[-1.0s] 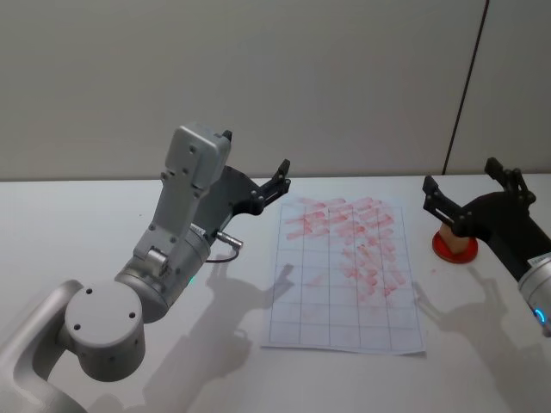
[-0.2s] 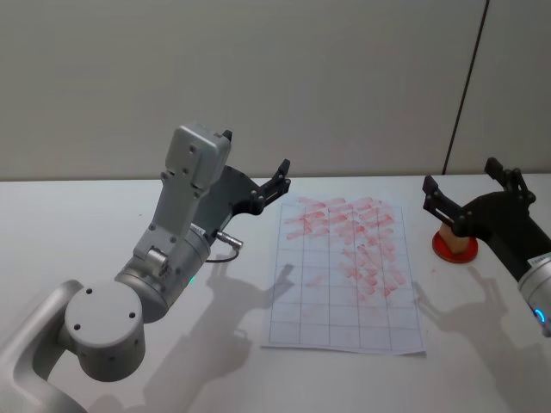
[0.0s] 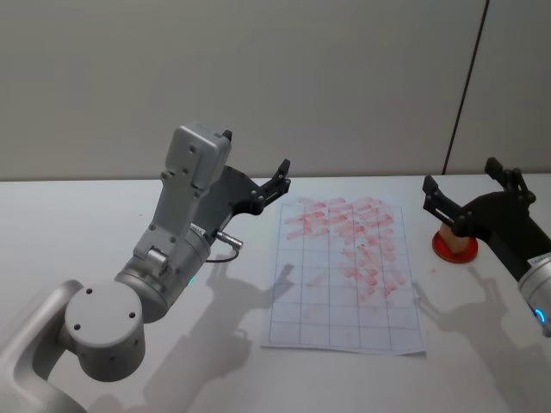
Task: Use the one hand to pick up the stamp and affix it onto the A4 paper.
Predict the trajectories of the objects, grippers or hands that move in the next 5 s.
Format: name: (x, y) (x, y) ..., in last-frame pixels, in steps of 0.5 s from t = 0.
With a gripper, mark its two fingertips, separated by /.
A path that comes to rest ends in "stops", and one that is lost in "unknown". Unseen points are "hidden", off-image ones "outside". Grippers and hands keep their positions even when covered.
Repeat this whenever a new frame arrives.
wooden stamp: (454, 236) (454, 236) (454, 236) (454, 236) (454, 236) (454, 236) (454, 236) (454, 237) (454, 238) (451, 229) (435, 210)
robot's right gripper: (427, 185)/(486, 167) (428, 192)/(486, 177) (440, 201)/(497, 188) (440, 210)/(494, 198) (435, 219)/(486, 211) (431, 224)/(478, 218) (436, 226)/(463, 222) (445, 232)/(456, 230) (446, 235)/(457, 233) (444, 230)/(455, 229) (429, 196)/(441, 194)

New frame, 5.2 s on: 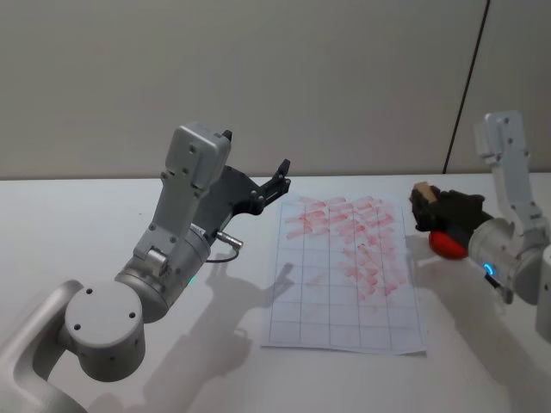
wooden stamp: (425, 201) (395, 234) (364, 267) (350, 286) (351, 274) (356, 248) (360, 222) (394, 215) (436, 214) (459, 215) (456, 223)
robot's right gripper: (414, 197)/(426, 194) (367, 237)/(377, 233) (345, 269)/(356, 264) (341, 288)/(351, 282) (340, 295)/(349, 289) (340, 290)/(350, 284) (344, 223)/(355, 218) (394, 196)/(406, 192) (443, 203)/(455, 200) (449, 214)/(460, 211) (439, 223)/(460, 218)

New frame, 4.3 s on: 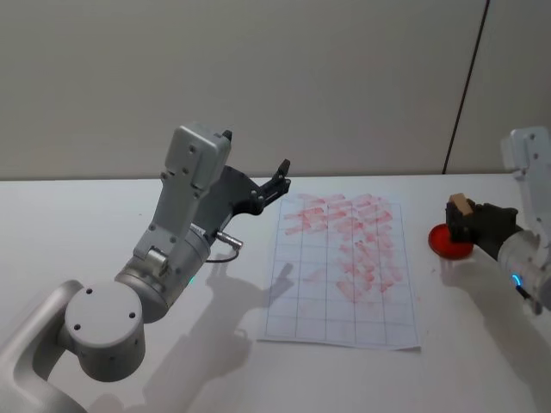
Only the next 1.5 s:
wooden stamp: (461, 213) (457, 220) (454, 227) (451, 234)
robot's right gripper: (450, 210)/(462, 207) (444, 221)/(457, 218) (433, 216)/(468, 208) (437, 189)/(488, 176)

